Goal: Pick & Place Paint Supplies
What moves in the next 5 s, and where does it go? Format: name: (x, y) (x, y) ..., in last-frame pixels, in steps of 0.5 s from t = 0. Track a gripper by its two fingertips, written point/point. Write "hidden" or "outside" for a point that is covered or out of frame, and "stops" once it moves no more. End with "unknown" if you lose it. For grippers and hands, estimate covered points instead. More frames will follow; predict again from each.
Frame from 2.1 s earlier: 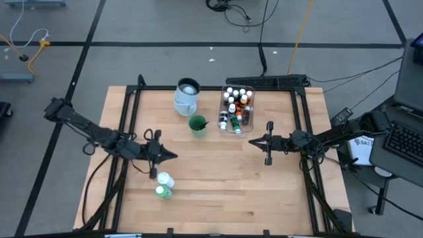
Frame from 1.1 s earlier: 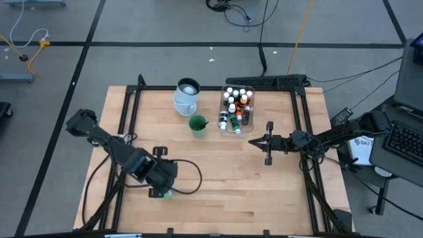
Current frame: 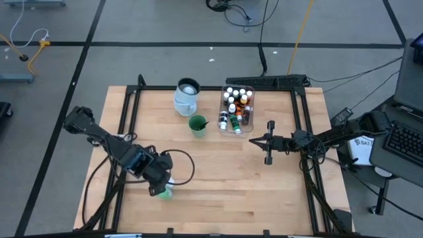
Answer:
white paint bottle: (166, 180) (166, 180) (166, 180) hidden hidden hidden hidden (174, 168) (177, 154) (197, 139) (217, 125)
robot's left gripper: (159, 166)/(162, 181) (160, 166)/(162, 181) (159, 166)/(161, 181) (162, 167)/(163, 182) (160, 168)/(161, 183) (162, 171)/(162, 178) (162, 172)/(161, 177) (166, 161)/(165, 166) (169, 149)/(168, 155) (213, 136)/(213, 142) (232, 106)/(232, 111)

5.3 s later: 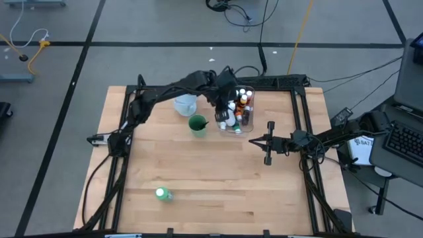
robot's left gripper: (226, 106)/(227, 110) (227, 115)/(227, 119) (233, 111)/(233, 118) (207, 104)/(209, 119) (151, 110)/(151, 110) (163, 134)/(163, 135) (168, 137)/(168, 138) (167, 137)/(167, 137) (167, 138)/(167, 138) (167, 139)/(167, 139) (171, 141)/(171, 141)

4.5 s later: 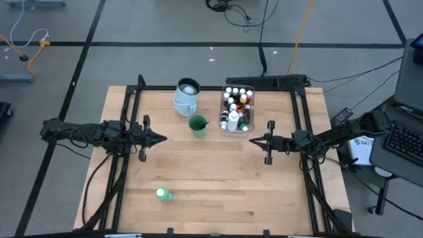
light green paint bottle: (164, 194) (164, 194) (164, 194) (164, 194) (164, 194) (164, 195) (165, 195) (169, 195) (187, 182) (215, 149) (244, 117)
robot's left gripper: (167, 139)/(167, 139) (171, 141)/(171, 141) (165, 154)/(165, 156) (162, 177)/(159, 190) (163, 183)/(160, 199) (167, 185)/(164, 200) (165, 185)/(163, 196) (169, 190)/(167, 196) (189, 177)/(186, 182) (225, 119)/(225, 124) (243, 109)/(243, 113)

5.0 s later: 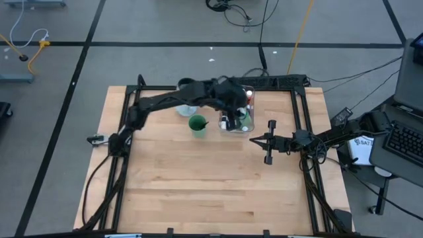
robot's left gripper: (243, 109)/(243, 113) (237, 110)/(238, 114) (236, 115)/(236, 119) (240, 115)/(240, 119) (245, 115)/(245, 119) (240, 112)/(240, 125) (189, 100)/(191, 110) (170, 136)/(170, 137) (162, 145)/(162, 146) (153, 135)/(153, 135) (163, 137)/(163, 137)
robot's right gripper: (249, 138)/(249, 138) (249, 139)/(249, 139) (249, 139)/(249, 139) (249, 139)/(249, 139) (249, 139)/(249, 139) (249, 139)/(249, 139) (249, 139)/(249, 139) (249, 138)/(249, 138) (249, 142)/(249, 142) (258, 134)/(258, 134) (263, 131)/(263, 131)

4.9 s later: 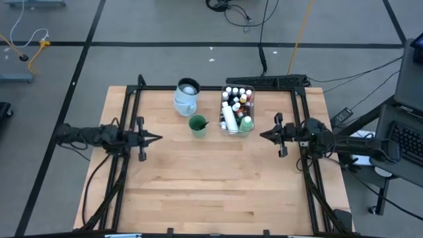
robot's right gripper: (262, 132)/(262, 132) (264, 127)/(264, 127) (266, 126)/(266, 126) (270, 128)/(270, 128) (269, 138)/(269, 138) (269, 139)/(269, 139) (267, 135)/(267, 135) (265, 133)/(265, 133) (266, 130)/(266, 130) stops

